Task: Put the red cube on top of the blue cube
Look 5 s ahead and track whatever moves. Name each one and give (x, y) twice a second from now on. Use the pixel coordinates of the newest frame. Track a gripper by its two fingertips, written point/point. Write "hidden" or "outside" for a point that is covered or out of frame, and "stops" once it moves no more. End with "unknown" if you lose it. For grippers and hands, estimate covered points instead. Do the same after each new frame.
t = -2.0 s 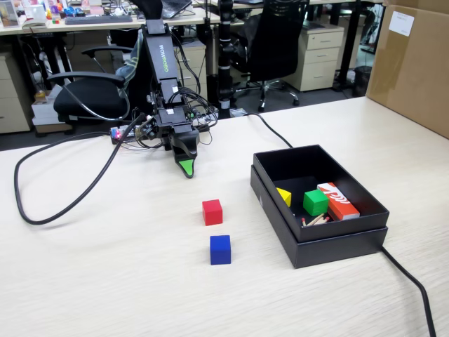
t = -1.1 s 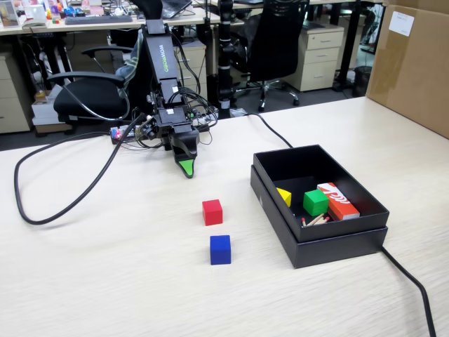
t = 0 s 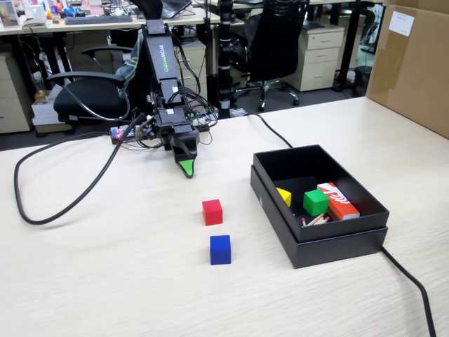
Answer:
red cube: (213, 212) (213, 212) (213, 212) (213, 212) (213, 212) (213, 212) (213, 212) (213, 205) (214, 192) (214, 199) (220, 215)
black robot gripper: (194, 159)/(190, 177) (194, 159)/(190, 177) (196, 161)/(192, 173) (208, 155)/(200, 157) (216, 178)/(204, 171) (215, 212)/(206, 198) (215, 225)/(210, 211) (213, 219)/(211, 206) (211, 206)/(210, 194) (210, 214)/(211, 200) (216, 230)/(216, 216)

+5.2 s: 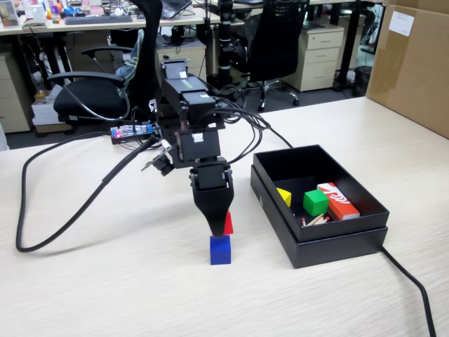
red cube: (222, 222) (222, 226) (223, 234) (225, 241) stops
black robot gripper: (218, 237)/(218, 222) (217, 241)/(217, 226) (220, 244)/(220, 228) (222, 243)/(220, 229) (229, 225)/(221, 219) (214, 205)/(208, 202) (199, 185)/(195, 184) (187, 166)/(186, 172) (189, 157)/(187, 175) stops

